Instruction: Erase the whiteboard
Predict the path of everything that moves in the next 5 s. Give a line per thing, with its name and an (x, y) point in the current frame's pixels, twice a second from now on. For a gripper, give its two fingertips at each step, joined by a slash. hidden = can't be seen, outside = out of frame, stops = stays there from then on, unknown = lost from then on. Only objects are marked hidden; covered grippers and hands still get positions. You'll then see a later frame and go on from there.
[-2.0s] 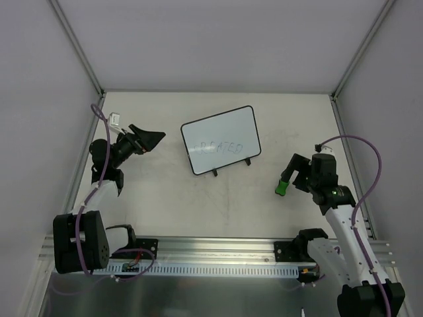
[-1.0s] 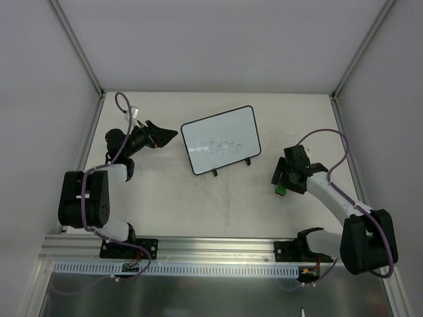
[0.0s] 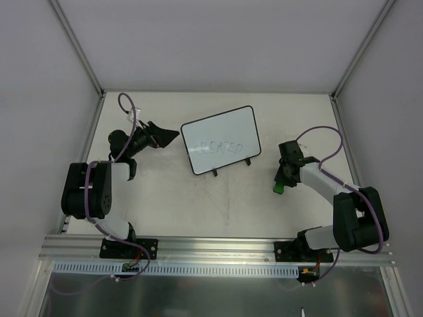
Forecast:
green eraser: (280, 185) (271, 170) (262, 157) (260, 152) (257, 147) (254, 146) (249, 146) (243, 150) (237, 156) (235, 158) (241, 150)
left gripper: (180, 133)/(176, 133) (187, 137)/(184, 137) (189, 136)/(186, 137) (193, 133)/(190, 134) stops
right gripper: (275, 180)/(285, 184) (266, 166)/(276, 169) (258, 154)/(267, 156) (255, 150)/(265, 152) (253, 146)/(262, 147) (251, 145)/(259, 146) (245, 145)/(254, 146) (239, 149)/(248, 151) (234, 154)/(242, 156) (232, 156)/(240, 158) (238, 148)/(246, 150)

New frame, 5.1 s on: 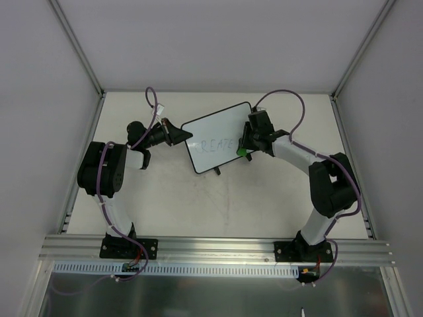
green eraser: (243, 147) (231, 147) (227, 148) (234, 140) (233, 135) (224, 141) (219, 148) (222, 147) (232, 141) (226, 141) (214, 147)
right gripper: (239, 146)/(248, 148) (227, 146)/(236, 148) (225, 147)/(233, 149) (232, 139)/(240, 141) (230, 135)/(238, 137) (221, 141)/(229, 143) (216, 148)/(224, 150) (219, 146)/(227, 149) (229, 140)/(237, 143) (223, 141)/(231, 143) (211, 148)/(219, 149)

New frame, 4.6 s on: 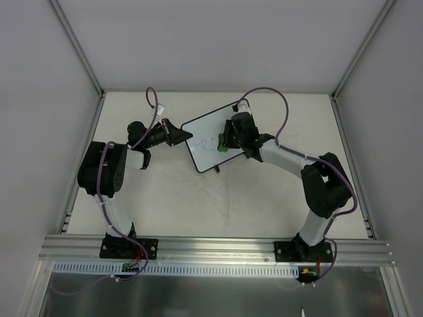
green eraser: (223, 143) (213, 148) (208, 149) (213, 143) (218, 137) (210, 143) (196, 155) (202, 165) (234, 174) (268, 183) (273, 188)
right gripper: (221, 143)/(229, 145) (210, 148)/(218, 149) (206, 150)/(213, 150) (211, 144)/(218, 144) (215, 138)/(223, 138) (207, 144)/(215, 144) (194, 156)/(201, 155) (199, 165)/(207, 166) (232, 173)/(239, 176) (262, 181)/(272, 183) (261, 184)/(277, 186)

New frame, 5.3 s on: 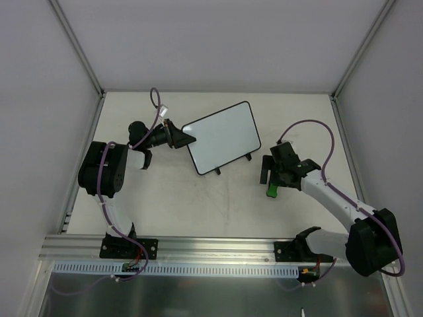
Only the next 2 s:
left gripper: (196, 139)/(193, 139) (185, 139)/(177, 137) (173, 138)/(158, 134) (169, 166)/(153, 163) (170, 175)/(155, 173)
right gripper: (260, 184)/(276, 186) (263, 182)/(278, 184) (266, 180)/(280, 183) (269, 193)/(283, 196) (270, 196)/(284, 199)

